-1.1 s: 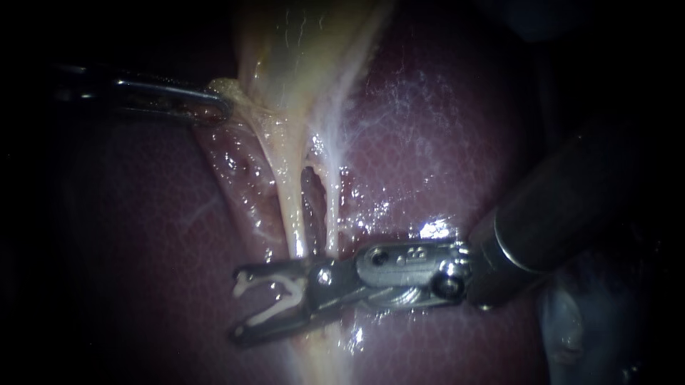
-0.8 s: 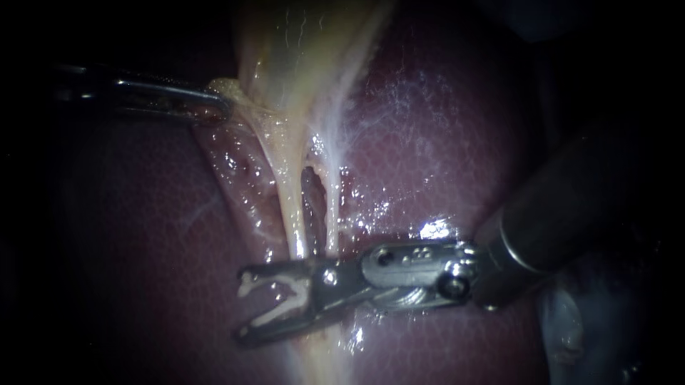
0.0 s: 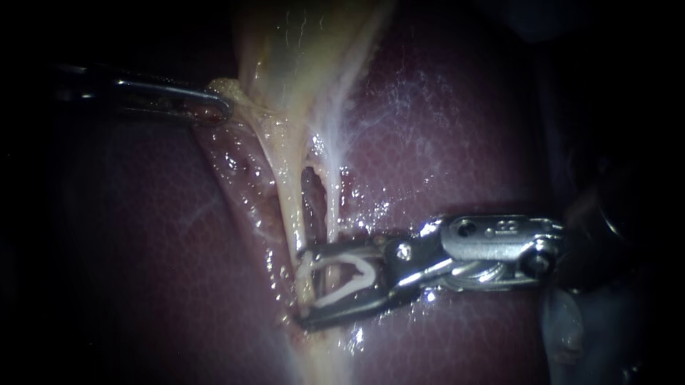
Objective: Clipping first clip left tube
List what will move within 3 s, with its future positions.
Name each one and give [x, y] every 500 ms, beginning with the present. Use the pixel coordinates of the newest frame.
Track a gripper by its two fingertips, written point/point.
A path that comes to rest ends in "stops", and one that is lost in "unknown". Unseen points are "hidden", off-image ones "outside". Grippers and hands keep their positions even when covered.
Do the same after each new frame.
white surgical clip: [338, 281] [345, 268] [344, 267] [321, 286] [299, 304] stops
right gripper: [302, 255]/[299, 323] [311, 245]/[305, 306] [314, 246]/[309, 301] [287, 268]/[292, 323] [261, 291]/[275, 345] [256, 302]/[263, 332] [253, 308]/[256, 324]

